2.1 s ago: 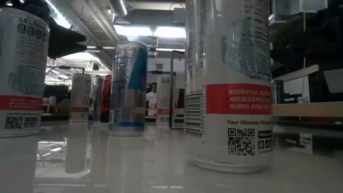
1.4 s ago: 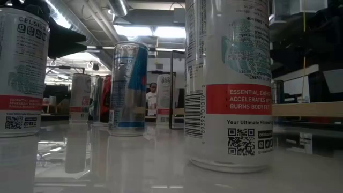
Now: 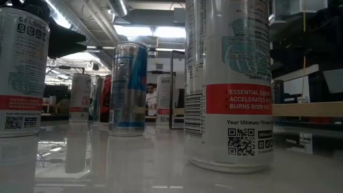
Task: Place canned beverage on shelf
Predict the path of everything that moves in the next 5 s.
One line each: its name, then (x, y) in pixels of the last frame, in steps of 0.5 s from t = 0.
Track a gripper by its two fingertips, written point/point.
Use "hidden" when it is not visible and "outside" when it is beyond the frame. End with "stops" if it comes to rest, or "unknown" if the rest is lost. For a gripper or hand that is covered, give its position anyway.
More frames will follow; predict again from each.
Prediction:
robot's right gripper: (287, 40)/(267, 54) (289, 34)/(268, 51) (283, 3)/(271, 29) outside outside (254, 4)/(264, 18) (265, 45)/(281, 48) (261, 65)/(279, 66) (262, 80)/(278, 78) (264, 84)/(276, 83) (265, 89)/(275, 87)

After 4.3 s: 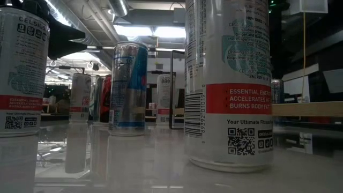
blue and silver Red Bull can: (274, 103) (274, 103) (274, 103) (274, 103) (281, 103) (283, 103) (283, 103) (281, 103) (271, 102) (269, 102) (268, 102)
robot's right gripper: (263, 84)/(277, 83) (264, 86)/(276, 84) (265, 92)/(274, 90) (268, 93)/(274, 92) (271, 93)/(283, 91) (271, 93)/(288, 90) (270, 92)/(290, 89) (269, 93)/(289, 89) (260, 91)/(278, 89) stops

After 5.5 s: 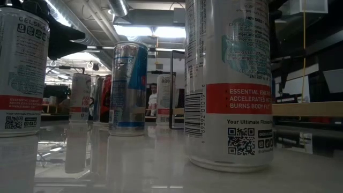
robot's right gripper: (255, 90)/(282, 89) (254, 90)/(284, 88) (250, 89)/(277, 89) (245, 88)/(268, 90) (249, 89)/(268, 89) (249, 92)/(265, 92) (255, 92)/(266, 92) (253, 92)/(269, 92) (252, 92)/(269, 92) (252, 92)/(269, 92) (247, 92)/(273, 93)

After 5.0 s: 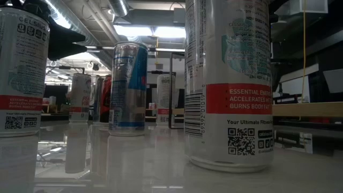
robot's left gripper: (88, 49)/(86, 39) (88, 49)/(86, 39) (88, 43)/(86, 30) (90, 32)/(89, 12) (106, 27)/(110, 5) (142, 3)/outside (159, 12)/outside stops
robot's right gripper: (247, 92)/(273, 93) (249, 80)/(274, 82) (250, 63)/(272, 70) (245, 55)/(258, 65) (248, 46)/(252, 61) (259, 59)/(257, 65) (259, 60)/(255, 64) (261, 68)/(256, 71) (261, 86)/(256, 87) (266, 94)/(261, 94) (262, 92)/(257, 92)

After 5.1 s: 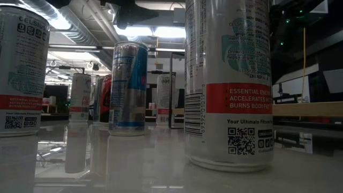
robot's left gripper: (160, 14)/outside (160, 14)/outside (160, 14)/outside (160, 14)/outside (160, 14)/outside (160, 14)/outside (160, 14)/outside (160, 14)/outside (163, 8)/outside outside outside
robot's right gripper: (261, 92)/(257, 92) (262, 84)/(259, 85) (259, 54)/(256, 60) (245, 45)/(240, 52) (235, 70)/(232, 73) (231, 71)/(228, 74) (231, 71)/(228, 74) (232, 71)/(228, 74) (234, 65)/(229, 70) (243, 44)/(237, 52) (239, 29)/(233, 40)

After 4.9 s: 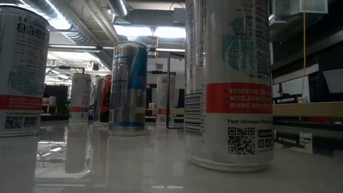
blue and silver Red Bull can: (128, 88) (128, 88) (128, 88) (128, 88) (128, 88) (131, 88) (143, 88) (155, 88) (159, 87) (140, 86) (141, 86)
robot's left gripper: outside (144, 7)/outside (139, 46)/(147, 31) (131, 51)/(144, 35) (130, 64)/(142, 54) (131, 65)/(140, 57) (141, 65)/(145, 59) (167, 61)/(158, 52) (169, 59)/(149, 57) (155, 57)/(128, 50) (158, 60)/(130, 52)

